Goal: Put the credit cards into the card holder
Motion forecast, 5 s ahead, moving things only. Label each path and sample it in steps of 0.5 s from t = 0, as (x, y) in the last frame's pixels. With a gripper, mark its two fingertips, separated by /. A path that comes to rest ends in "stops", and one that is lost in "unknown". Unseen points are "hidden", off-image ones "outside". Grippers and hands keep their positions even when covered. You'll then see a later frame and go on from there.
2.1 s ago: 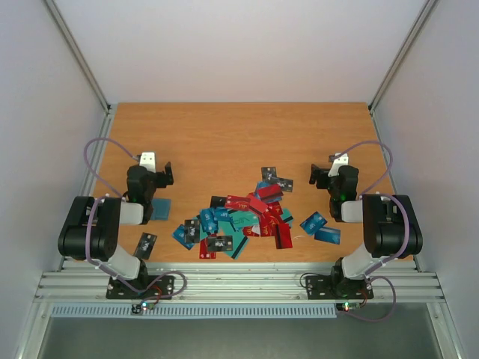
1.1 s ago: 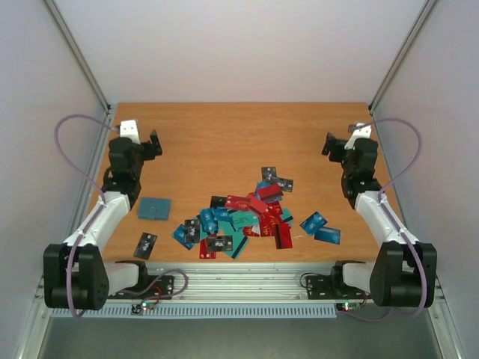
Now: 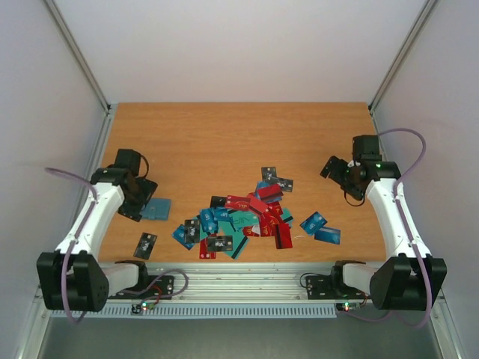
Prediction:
teal card holder: (154, 209) (154, 209) (154, 209) (154, 206) (162, 193) (189, 155) (226, 154) (241, 159) (245, 160) (245, 161) (250, 162)
robot's left gripper: (141, 215)/(153, 194) (149, 227)/(155, 213) (151, 224)/(154, 213) (153, 216)/(154, 213) (151, 205)/(151, 204) (176, 160)/(176, 159) (216, 155)/(216, 155) (230, 159)/(230, 159) (233, 161)/(233, 161) (233, 161)/(233, 161) (214, 149)/(230, 153)
robot's right gripper: (321, 176)/(348, 183) (319, 186)/(345, 193) (318, 189)/(345, 196) (317, 190)/(344, 197) (314, 186)/(340, 193) (283, 171)/(304, 170) (264, 171)/(277, 164) (252, 168)/(260, 163) (250, 169)/(254, 166) (251, 168)/(252, 167) (258, 169)/(259, 169)

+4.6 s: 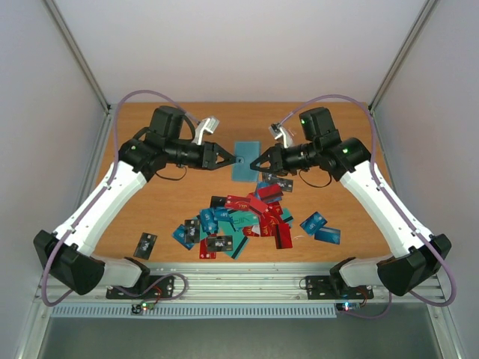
teal card holder: (245, 162) (252, 162) (253, 162) (248, 160) (244, 159) (242, 160) (241, 162) (242, 167) (241, 157) (240, 151) (239, 148)
robot's left gripper: (231, 160)/(236, 161) (216, 151)/(232, 157) (236, 160)/(249, 167) (239, 159)/(248, 164) (239, 159)/(241, 160) (235, 159)/(237, 160) (230, 157)/(230, 157) (183, 154)/(208, 158) (207, 157)/(227, 163) (212, 148)/(221, 149) (218, 143)/(225, 144)
robot's right gripper: (251, 168)/(252, 168) (260, 166)/(262, 166) (257, 169)/(258, 168) (252, 168)/(253, 167) (246, 167)/(247, 166) (244, 167)/(245, 167) (244, 170)/(245, 170) (248, 175)/(249, 174) (249, 164)/(249, 163) (248, 159)/(248, 159) (248, 157)/(248, 157)

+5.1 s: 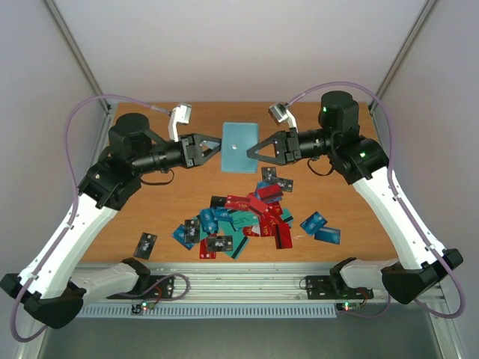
teal card holder: (239, 147) (233, 155) (218, 162) (225, 156) (232, 149) (232, 160) (231, 167) (229, 166) (228, 167) (228, 172) (228, 175)
robot's left gripper: (221, 143)/(226, 143) (226, 142)/(226, 142) (213, 145)/(213, 145) (222, 138)/(223, 138) (224, 129)/(224, 129) (219, 143)/(219, 143) (219, 154)/(219, 154) (211, 156)/(211, 156) (210, 161)/(210, 161) (209, 171)/(210, 171) (209, 174)/(209, 174)
robot's right gripper: (248, 157)/(248, 156) (249, 156)/(249, 151) (248, 164)/(263, 159) (250, 174)/(271, 175) (252, 174)/(269, 178) (239, 161)/(252, 166) (234, 160)/(245, 165) (228, 164)/(238, 169) (226, 161)/(235, 166) (232, 164)/(242, 165) (226, 164)/(235, 165)

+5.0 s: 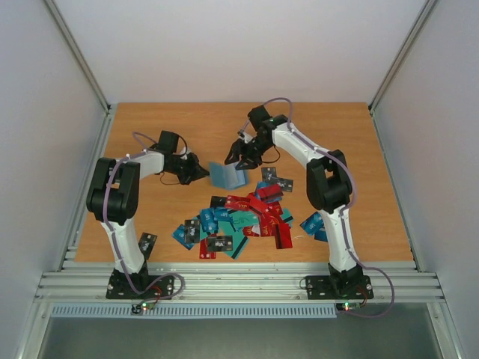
robot's left gripper: (209, 174)/(209, 174) (209, 173)/(209, 173) (208, 174)/(208, 174) (207, 176)/(207, 176) (207, 177)/(207, 177) (208, 176)/(208, 176) (205, 176)/(210, 172) (192, 168)/(203, 162) (188, 190)/(200, 187) (195, 206)/(207, 204) (210, 207)/(220, 207)
robot's right gripper: (226, 165)/(235, 166) (226, 172)/(235, 173) (227, 175)/(236, 175) (228, 176)/(238, 176) (226, 176)/(235, 175) (214, 175)/(222, 175) (209, 172)/(217, 173) (210, 173)/(219, 174) (210, 175)/(218, 176) (213, 171)/(222, 171) (225, 173)/(234, 171)

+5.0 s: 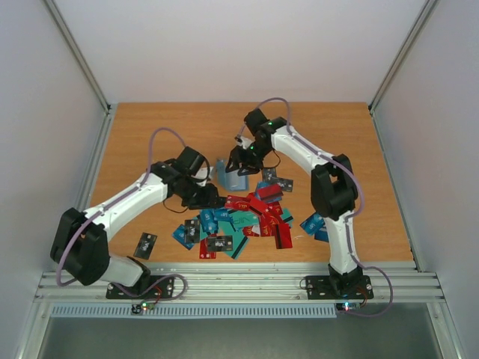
red card with black stripe: (257, 204) (257, 205) (257, 205) (257, 206) (257, 207) (257, 207) (255, 207) (256, 205) (261, 188) (264, 166) (261, 149)
robot's left gripper: (212, 207)/(223, 206) (241, 205)/(249, 205) (251, 199)/(260, 200) (249, 201)/(257, 202) (250, 202)/(257, 203) (252, 203)/(259, 203) (253, 204)/(259, 204) (253, 208)/(259, 208) (244, 186)/(257, 186) (238, 175)/(249, 168) (253, 154)/(258, 147)
robot's right gripper: (227, 173)/(237, 172) (261, 197)/(272, 199) (266, 208)/(275, 214) (261, 207)/(270, 213) (259, 207)/(267, 212) (257, 206)/(263, 211) (258, 208)/(261, 210) (260, 208)/(260, 208) (263, 195)/(263, 195) (268, 170)/(268, 170) (268, 151)/(268, 151)

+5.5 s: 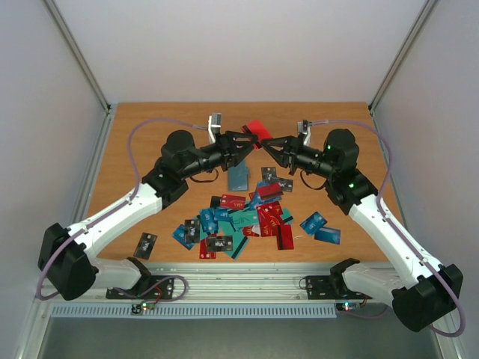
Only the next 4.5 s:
red card with black stripe: (257, 133) (257, 130) (254, 129) (243, 136) (229, 156) (217, 171) (220, 174) (221, 175) (223, 177) (225, 178)
robot's left gripper: (257, 143)/(258, 138) (254, 137)/(255, 134) (254, 134)/(254, 134) (229, 137)/(229, 137) (205, 172)/(205, 172) (217, 168)/(217, 168) (218, 171)/(218, 171) (221, 175)/(221, 175) (222, 176)/(222, 176) (225, 177)/(225, 177)
robot's right gripper: (261, 144)/(261, 144) (261, 141)/(261, 141) (260, 141)/(260, 141) (254, 148)/(267, 152) (246, 178)/(261, 180) (239, 181)/(253, 185) (233, 178)/(247, 183) (232, 177)/(245, 182) (230, 174)/(243, 179) (228, 176)/(241, 181)

